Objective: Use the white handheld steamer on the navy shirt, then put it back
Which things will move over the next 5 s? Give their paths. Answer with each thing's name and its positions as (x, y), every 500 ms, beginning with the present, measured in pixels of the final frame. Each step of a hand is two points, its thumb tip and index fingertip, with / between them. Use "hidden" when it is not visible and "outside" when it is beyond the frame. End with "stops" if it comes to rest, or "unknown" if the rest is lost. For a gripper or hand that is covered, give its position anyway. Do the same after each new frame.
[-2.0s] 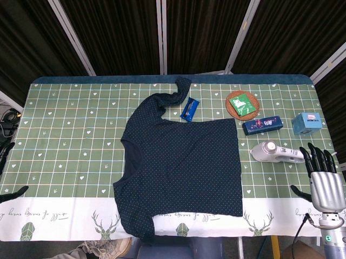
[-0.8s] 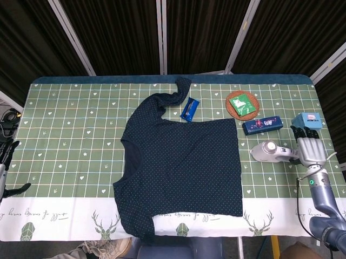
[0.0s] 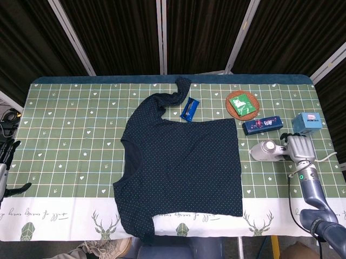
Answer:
white handheld steamer: (275, 152) (274, 149) (252, 140) (212, 161) (189, 179) (189, 185) (197, 180) (210, 174) (217, 169) (207, 177) (198, 189)
right robot hand: (282, 155)/(281, 139) (279, 153)/(278, 142) (262, 144)/(258, 132) (221, 161)/(212, 148) (197, 177)/(185, 164) (198, 182)/(185, 169) (206, 178)/(194, 165) (219, 173)/(207, 159) (226, 169)/(215, 155) (216, 175)/(204, 163) (208, 187)/(195, 175)

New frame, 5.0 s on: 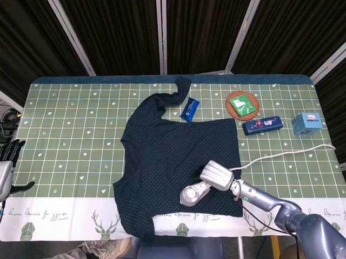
white handheld steamer: (198, 189) (208, 181) (227, 168) (218, 174) (205, 190) (207, 193) (220, 179) (238, 163) (263, 149) (272, 149) (275, 155)
right robot hand: (208, 187)/(195, 175) (217, 180)/(205, 167) (237, 169)/(225, 155) (228, 173)/(216, 160) (215, 187)/(202, 174) (217, 189)/(204, 177) (229, 177)/(218, 164) (244, 162)/(235, 147) (266, 148)/(265, 136) (277, 150)/(272, 119) (281, 158)/(273, 124)

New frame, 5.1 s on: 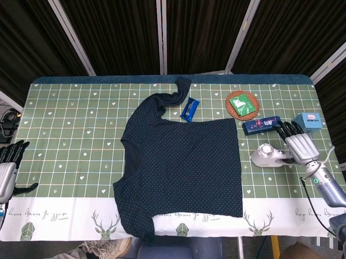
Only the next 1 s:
left robot hand: (38, 183)/(29, 142) (37, 186)/(27, 143) (34, 188)/(22, 145)
right robot hand: (282, 160)/(273, 126) (288, 179)/(278, 142) (297, 187)/(298, 148)

